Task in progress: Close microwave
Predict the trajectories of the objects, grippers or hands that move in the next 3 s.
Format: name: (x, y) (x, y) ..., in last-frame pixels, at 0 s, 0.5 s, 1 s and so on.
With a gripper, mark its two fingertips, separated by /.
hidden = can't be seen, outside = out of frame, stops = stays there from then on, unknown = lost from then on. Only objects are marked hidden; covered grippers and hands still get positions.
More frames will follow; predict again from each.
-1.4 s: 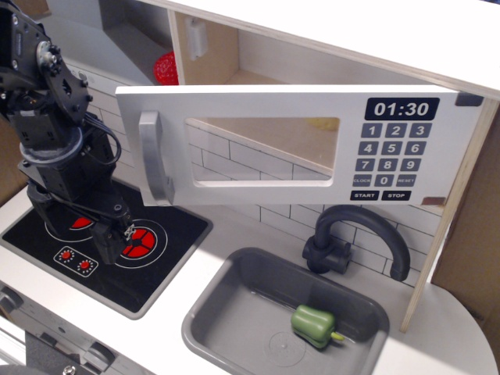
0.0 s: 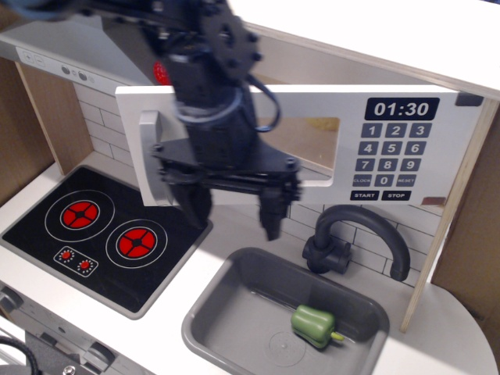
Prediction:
white microwave door: (298, 145) (298, 141) (302, 132) (309, 118) (315, 110) (321, 105) (321, 105)
black robot gripper: (200, 227)/(273, 238) (224, 204)/(290, 212) (237, 183)/(298, 194) (246, 158)/(303, 170) (251, 145)/(307, 155) (248, 141)/(304, 151) (213, 168)/(269, 180)

